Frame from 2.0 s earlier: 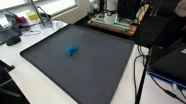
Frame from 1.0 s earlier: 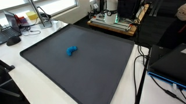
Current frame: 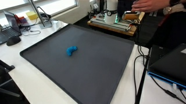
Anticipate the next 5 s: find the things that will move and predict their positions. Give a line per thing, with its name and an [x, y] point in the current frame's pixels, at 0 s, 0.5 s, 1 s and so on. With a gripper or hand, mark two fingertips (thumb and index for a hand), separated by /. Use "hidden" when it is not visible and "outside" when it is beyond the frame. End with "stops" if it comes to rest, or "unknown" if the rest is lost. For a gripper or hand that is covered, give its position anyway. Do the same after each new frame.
wooden hand roller: [132, 14] [126, 7] [126, 4] [128, 4] [126, 4] [122, 1] hidden hidden hidden hidden hidden
white VR controller: hidden hidden hidden hidden hidden [151, 8] [137, 13] hidden hidden hidden hidden
hand on the left: [134, 3]/[132, 6] [129, 1]/[126, 2] [135, 0]/[131, 0] [139, 3]/[135, 3] [137, 14]/[131, 16] outside outside outside outside outside outside
hand on the right: outside outside outside outside outside [154, 5]/[143, 9] [139, 12]/[133, 17] outside outside [176, 4]/[171, 6] [174, 10]/[169, 10]

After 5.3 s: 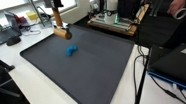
wooden hand roller: [61, 29] [60, 39] [61, 41] [63, 43] [64, 46] [65, 48] [65, 47] [65, 47] [65, 41] [67, 38] [68, 38]
white VR controller: [180, 14] [180, 5] hidden hidden hidden hidden hidden hidden hidden hidden hidden
hand on the right: [173, 14]/[168, 12] [175, 5]/[170, 7] outside outside outside outside outside outside outside outside outside
gripper: [51, 5]/[56, 5] [52, 22]/[55, 24] [53, 23]/[56, 25] [56, 26]/[58, 29] [59, 28]/[61, 33] [62, 34]/[62, 39] [65, 37]/[62, 41] [66, 33]/[63, 36] [67, 26]/[64, 29] [70, 24]/[67, 27] [73, 26]/[69, 30]

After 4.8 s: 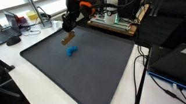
wooden hand roller: [68, 37] [68, 40] [68, 42] [65, 42] [61, 42] [59, 42] [58, 41] [58, 39] [57, 36] [57, 38] [57, 41]
white VR controller: hidden hidden hidden hidden hidden hidden hidden hidden hidden [160, 1] [156, 3]
gripper: [72, 24]/[68, 27] [74, 30]/[69, 34] [73, 36]/[68, 40] [71, 36]/[66, 40] [65, 31]/[61, 37] [57, 29]/[55, 34] [53, 26]/[53, 30] [50, 23]/[51, 26] [49, 21]/[50, 23] [47, 25]/[49, 25] [48, 31]/[50, 29]

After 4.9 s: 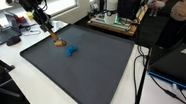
wooden hand roller: [58, 40] [56, 45] [56, 50] [55, 50] [53, 51] [54, 49] [59, 44] [61, 39] [64, 37] [60, 30] [57, 25]
white VR controller: [155, 3] [158, 3] [162, 1] hidden hidden hidden hidden hidden hidden hidden hidden
hand on the right: [155, 1]/[151, 6] [157, 1]/[153, 6] [159, 0]/[154, 2] outside outside outside outside outside outside outside outside
gripper: [48, 29]/[50, 28] [47, 35]/[48, 34] [47, 40]/[48, 38] [45, 41]/[46, 40] [47, 40]/[48, 39] [51, 38]/[53, 37] [58, 32]/[60, 31] [63, 27]/[65, 26] [67, 24]/[69, 24] [67, 17]/[67, 17] [65, 10]/[65, 10]

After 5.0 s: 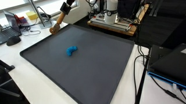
wooden hand roller: [57, 25] [73, 41] [71, 41] [69, 38] [71, 34] [75, 32] [76, 31] [76, 31] [77, 33] [78, 36] [76, 38]
gripper: [65, 10]/[65, 10] [83, 29]/[83, 32] [81, 30]/[80, 33] [79, 28]/[78, 31] [79, 22]/[79, 26] [81, 17]/[84, 21] [78, 14]/[83, 18] [79, 15]/[83, 19] [79, 15]/[83, 19] [79, 22]/[84, 25] [73, 22]/[77, 24]

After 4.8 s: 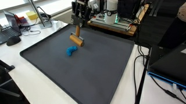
wooden hand roller: [77, 38] [74, 39] [70, 40] [68, 42] [68, 45] [67, 47] [67, 48] [68, 48] stops
gripper: [77, 22]/[81, 24] [70, 22]/[73, 24] [67, 24]/[71, 26] [66, 29]/[69, 31] [64, 32]/[67, 35] [64, 34]/[67, 36] [64, 34]/[67, 36] [64, 34]/[67, 36] stops

